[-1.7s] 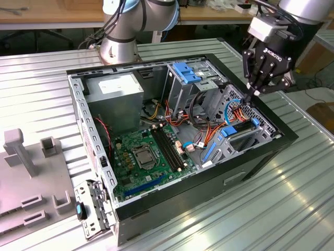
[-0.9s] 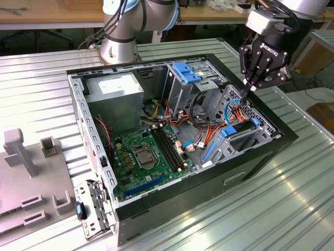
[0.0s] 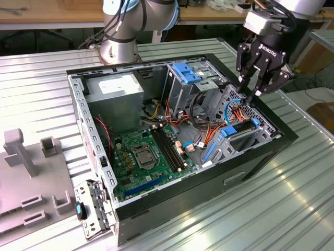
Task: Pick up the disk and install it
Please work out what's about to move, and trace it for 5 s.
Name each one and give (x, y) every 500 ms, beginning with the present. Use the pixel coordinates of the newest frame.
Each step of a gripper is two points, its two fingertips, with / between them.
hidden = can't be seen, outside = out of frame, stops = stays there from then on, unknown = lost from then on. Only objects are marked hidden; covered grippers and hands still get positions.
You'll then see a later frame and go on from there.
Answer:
gripper: (243, 92)/(253, 100) (242, 93)/(252, 101) (242, 96)/(253, 103) (243, 97)/(253, 104) (250, 103)/(252, 104) (250, 105)/(252, 106) (250, 109)/(252, 111) (248, 111)/(251, 112) (249, 114)/(251, 116) (246, 115)/(248, 117) (245, 115)/(247, 117)

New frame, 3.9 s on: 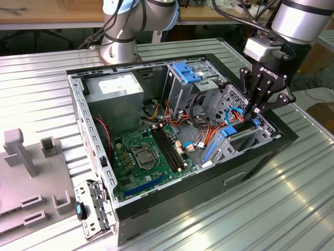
gripper: (249, 114)/(252, 116) (247, 115)/(249, 117) (245, 115)/(247, 117) stops

